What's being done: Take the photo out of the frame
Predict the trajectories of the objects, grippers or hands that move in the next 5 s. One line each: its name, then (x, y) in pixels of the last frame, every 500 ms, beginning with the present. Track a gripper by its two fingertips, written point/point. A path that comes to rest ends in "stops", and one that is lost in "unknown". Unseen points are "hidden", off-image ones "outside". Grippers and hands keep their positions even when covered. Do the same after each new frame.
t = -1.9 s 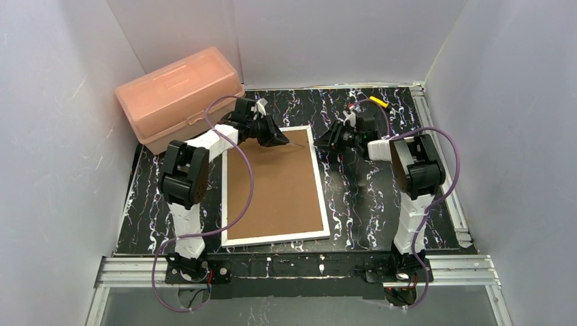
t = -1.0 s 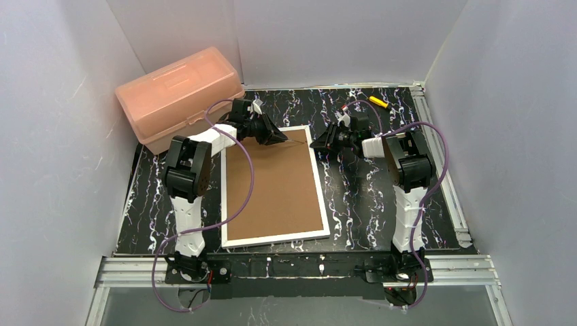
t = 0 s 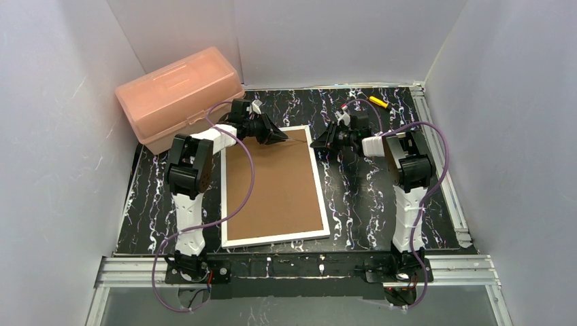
white picture frame with photo: (271, 183) (271, 181) (271, 180) (270, 177) (269, 174) (263, 180) (261, 181) (261, 180) (276, 175) (293, 168) (293, 168)
robot's left gripper: (288, 139)/(288, 138) (289, 139)/(289, 138) (294, 135)/(295, 134) (301, 133)/(302, 133) (308, 133)/(309, 133) (344, 155)/(345, 154) (310, 148)/(311, 148) (270, 170)/(271, 170) (242, 181)/(243, 180) (234, 180)/(235, 179) (230, 182)/(231, 181)
robot's right gripper: (310, 144)/(313, 146) (311, 144)/(312, 146) (312, 142)/(314, 143) (312, 141)/(314, 142) (314, 139)/(316, 140) (305, 144)/(307, 145) (305, 149)/(314, 152) (298, 162)/(310, 162) (303, 163)/(311, 162) (334, 146)/(348, 146) (330, 138)/(351, 139)

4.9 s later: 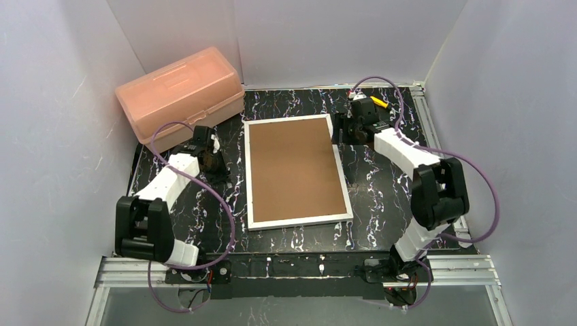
robot's left gripper: (231, 181)/(232, 181) (224, 190)/(238, 185) (213, 195)/(234, 183) (236, 212)/(250, 199) (242, 211)/(255, 199) (236, 213)/(249, 201) (230, 212)/(242, 196) (238, 212)/(248, 194) (243, 216)/(252, 197) (248, 217)/(258, 199) (234, 211)/(243, 191)
robot's right gripper: (332, 139)/(353, 139) (326, 147)/(346, 147) (325, 154)/(346, 155) (326, 167)/(347, 167) (285, 214)/(298, 195) (278, 230)/(282, 211) (271, 233)/(272, 217) (270, 224)/(270, 223) (275, 224)/(275, 223) (270, 215)/(272, 204) (271, 227)/(273, 205)

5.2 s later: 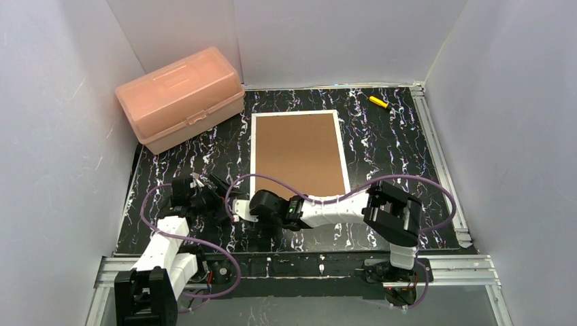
robot's left gripper: (234, 211)/(242, 192) (241, 212)/(248, 193) (240, 209)/(247, 191) (238, 211)/(246, 192) (240, 210)/(248, 191) (250, 210)/(258, 192) (253, 205)/(261, 188) (244, 205)/(256, 190) (239, 208)/(252, 193) (233, 205)/(244, 188) (234, 206)/(243, 188)
robot's right gripper: (268, 218)/(269, 208) (267, 208)/(267, 208) (270, 222)/(275, 197) (272, 213)/(274, 201) (271, 210)/(272, 205) (270, 209)/(271, 207) (270, 215)/(275, 194) (292, 191)/(313, 175) (293, 190)/(311, 176) (273, 217)/(281, 194) (276, 222)/(280, 200)

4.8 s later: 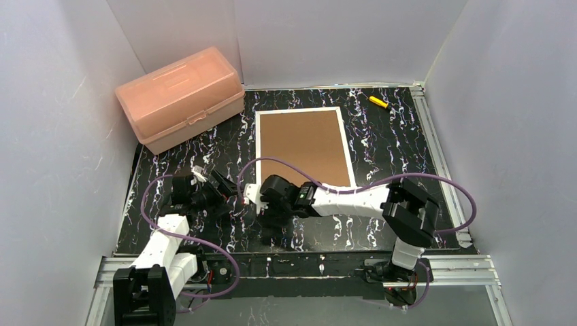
robot's left gripper: (234, 206)/(244, 189) (235, 207)/(244, 189) (242, 209)/(251, 191) (256, 212)/(265, 195) (243, 207)/(250, 188) stops
robot's right gripper: (276, 219)/(281, 195) (275, 216)/(276, 209) (275, 214)/(276, 209) (271, 208)/(272, 207) (270, 223)/(273, 199) (265, 207)/(265, 206) (268, 208)/(269, 206) (278, 206)/(288, 183) (288, 216)/(296, 195) (287, 208)/(290, 201) (287, 207)/(288, 202)

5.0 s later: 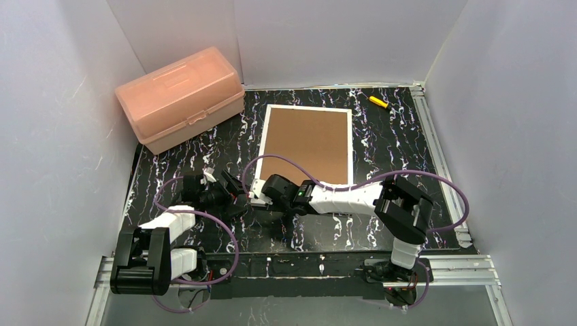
white picture frame with photo: (306, 157) (305, 161) (303, 162) (307, 159) (307, 156) (307, 154) (307, 152) (316, 154) (317, 156) (316, 158) (304, 156)
robot's left gripper: (247, 208)/(254, 190) (249, 206)/(256, 187) (251, 205)/(256, 186) (252, 193)/(253, 189) (253, 187)/(253, 182) (253, 185)/(253, 180) (251, 183)/(251, 168) (245, 170)/(244, 150) (257, 169)/(258, 149) (267, 172)/(270, 155) (271, 167)/(272, 163)
robot's right gripper: (287, 207)/(288, 202) (284, 213)/(286, 208) (280, 212)/(281, 207) (275, 209)/(282, 195) (272, 210)/(281, 184) (275, 201)/(277, 182) (272, 192)/(274, 184) (289, 196)/(291, 186) (291, 198)/(294, 188) (290, 202)/(293, 192) (282, 215)/(290, 189)

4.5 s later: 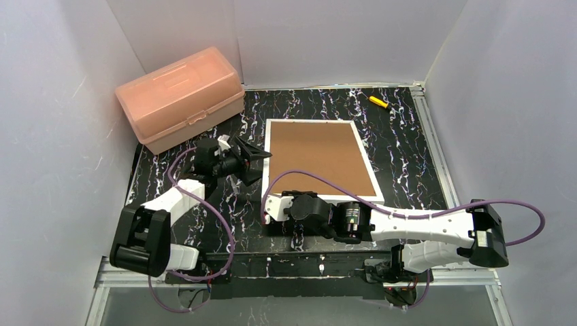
white picture frame with photo: (316, 159) (303, 155) (289, 152) (277, 152) (274, 153) (284, 160) (287, 169) (282, 177) (285, 179) (291, 173) (294, 176)
robot's left gripper: (268, 172)/(271, 155) (271, 167)/(272, 163) (259, 162)/(260, 158) (243, 150)/(246, 147) (253, 136)/(256, 134) (294, 148)/(297, 147) (276, 162)/(297, 158) (234, 199)/(252, 193) (233, 212)/(247, 205) (249, 206)/(252, 204) (251, 204)/(254, 202)
robot's right gripper: (290, 202)/(293, 192) (282, 216)/(290, 189) (301, 165)/(323, 151) (323, 156)/(323, 156) (297, 159)/(297, 159) (292, 165)/(292, 165) (289, 173)/(289, 173) (285, 173)/(285, 173) (287, 169)/(287, 169) (310, 169)/(311, 169) (350, 164)/(350, 164)

